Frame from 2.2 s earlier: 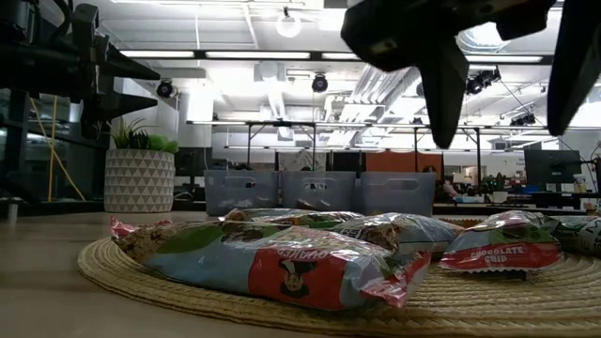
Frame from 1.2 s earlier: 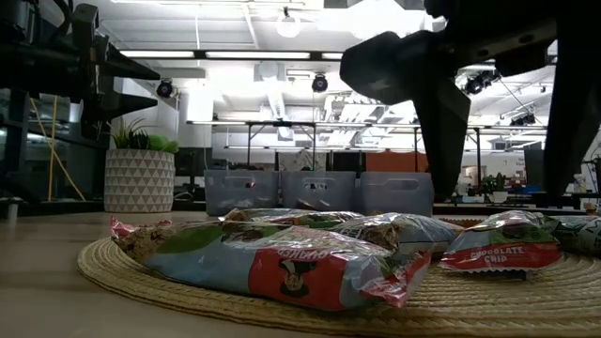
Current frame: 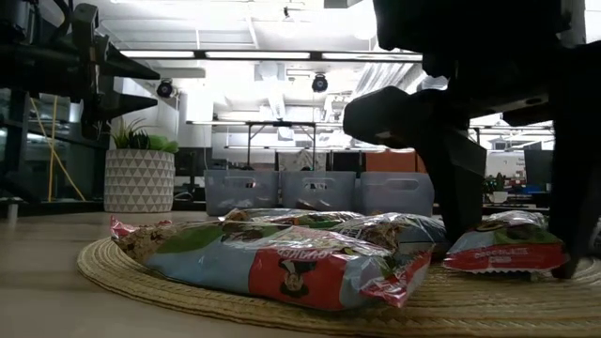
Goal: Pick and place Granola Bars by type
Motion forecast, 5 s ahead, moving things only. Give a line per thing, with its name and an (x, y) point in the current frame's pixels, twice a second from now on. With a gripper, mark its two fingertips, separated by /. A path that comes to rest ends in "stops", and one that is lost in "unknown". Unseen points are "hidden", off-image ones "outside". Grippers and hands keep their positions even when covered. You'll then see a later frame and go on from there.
red and blue chocolate chip granola bar: (505, 245) (485, 244) (471, 240) (461, 202) (455, 152) hidden hidden hidden (304, 34) (315, 118) (321, 175)
red and blue Quaker granola bar: (270, 263) (270, 263) (255, 264) (240, 266) stops
green and white granola bar: (582, 236) (580, 236) (571, 236) (562, 237) stops
light blue and orange granola bar: (397, 238) (395, 238) (390, 238) stops
round woven placemat: (355, 280) (355, 280) (349, 281) (343, 282) stops
robot's right gripper: (557, 288)/(473, 273) (512, 282)/(477, 275) (505, 269)/(470, 264) (533, 253)/(486, 253) outside outside outside outside (297, 21)/(303, 24) (296, 123)/(302, 126) (319, 165)/(325, 167)

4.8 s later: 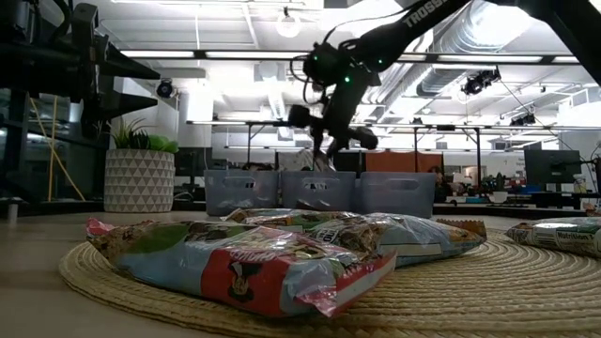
red and blue chocolate chip granola bar: (322, 169) (320, 185) (318, 198) stops
robot's right gripper: (313, 158)/(319, 160) (319, 168)/(329, 171) (290, 149)/(305, 155) (261, 29)/(268, 44) outside outside outside outside outside/(210, 52) (149, 79)/(217, 156) (155, 102)/(223, 172)

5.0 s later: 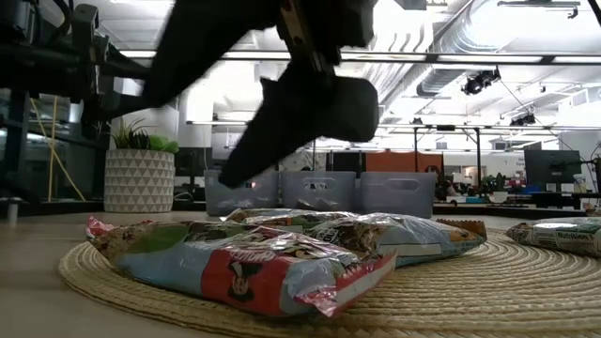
red and blue Quaker granola bar: (240, 266) (231, 267) (194, 274) (188, 265) (163, 230) (139, 195) hidden hidden hidden hidden (285, 35)
light blue and orange granola bar: (385, 239) (382, 240) (368, 243) (365, 243) (358, 245) (351, 246) stops
round woven placemat: (343, 282) (338, 282) (317, 284) (314, 284) (307, 284) (300, 284) stops
robot's right gripper: (155, 102)/(223, 172) (168, 193)/(234, 232) (145, 280)/(221, 288) (169, 295)/(224, 296) (171, 293)/(202, 295) (95, 193)/(125, 206) outside outside outside outside (268, 14)/(276, 13)

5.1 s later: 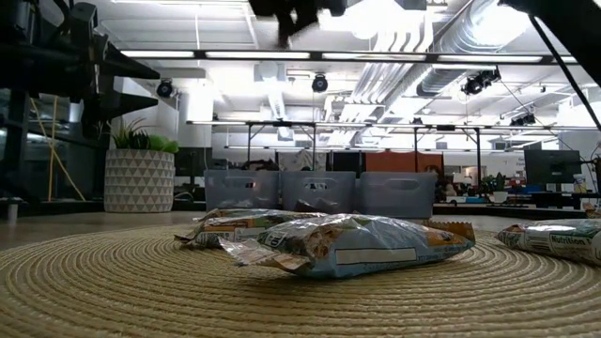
red and blue Quaker granola bar: (285, 35) (307, 125) (317, 176) (316, 186) (315, 197) stops
robot's right gripper: (281, 39)/(288, 39) (301, 129)/(307, 131) (312, 175)/(319, 177) (310, 176)/(316, 178) (306, 174)/(316, 178) (296, 117)/(305, 125) outside/(321, 7) outside outside (569, 30)/outside outside

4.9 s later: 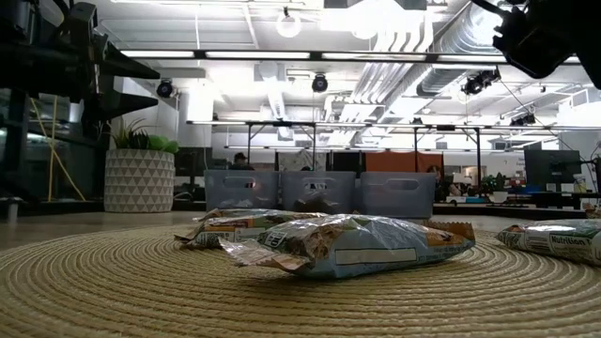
orange-tipped granola bar: (595, 213) (595, 213) (595, 213) (596, 214) (597, 215) (597, 215) (596, 214) (571, 209) (428, 169) (335, 108) (275, 51)
green and white granola bar: (555, 240) (555, 240) (555, 240) (555, 240) (555, 240) (555, 240) (555, 240) (555, 240) (542, 240) stops
robot's right gripper: outside outside outside outside outside outside outside outside (396, 176)/(404, 179) (319, 115)/(325, 118) (252, 30)/(255, 35)

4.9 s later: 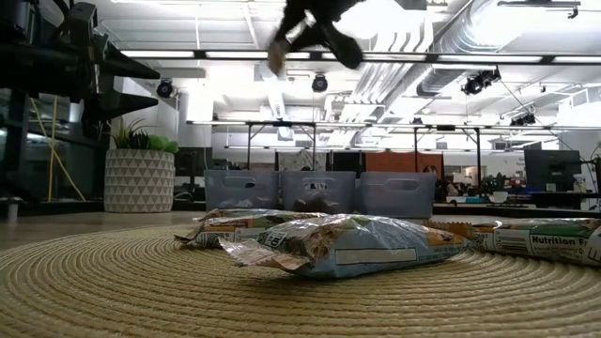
orange-tipped granola bar: (276, 57) (272, 27) (277, 15) (320, 79) (363, 142) (391, 185) (390, 199) (388, 205) stops
robot's right gripper: (267, 52)/(271, 56) outside outside (351, 38)/(355, 38) (369, 133)/(372, 133) (382, 185)/(386, 186) (386, 187)/(394, 188) (374, 176)/(386, 178) (324, 99)/(337, 107) outside outside

